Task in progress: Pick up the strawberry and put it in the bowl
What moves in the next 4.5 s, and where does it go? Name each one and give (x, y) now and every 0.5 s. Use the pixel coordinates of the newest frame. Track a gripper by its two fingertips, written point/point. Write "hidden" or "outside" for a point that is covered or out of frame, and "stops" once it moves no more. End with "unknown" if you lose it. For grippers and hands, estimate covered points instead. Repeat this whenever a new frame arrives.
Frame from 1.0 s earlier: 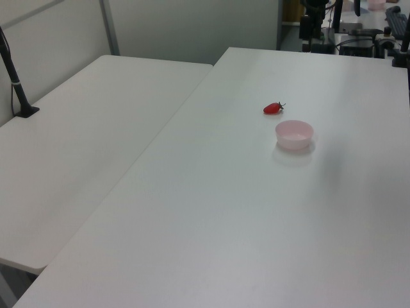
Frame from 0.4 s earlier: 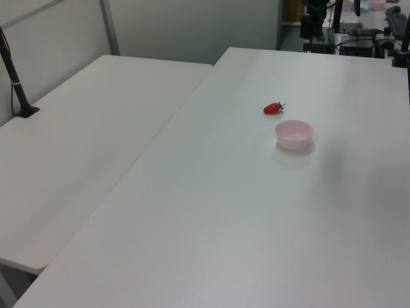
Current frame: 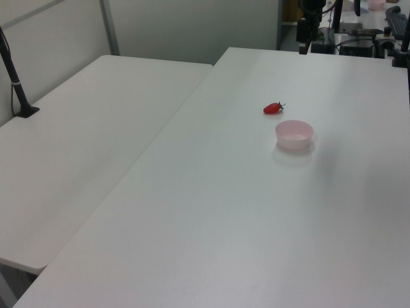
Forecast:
red strawberry: (274, 108) (274, 108) (274, 108) (274, 108) (274, 108) (273, 106) (275, 103) (290, 115) (291, 131) (291, 139)
gripper: (313, 41)/(303, 53) (297, 50)/(287, 63) (287, 70)/(281, 83) (282, 86)/(280, 99) (275, 100)/(272, 111) (272, 107)/(270, 114) (273, 98)/(272, 105) (291, 114)/(290, 121) (292, 127)/(290, 135) (292, 112)/(287, 128)

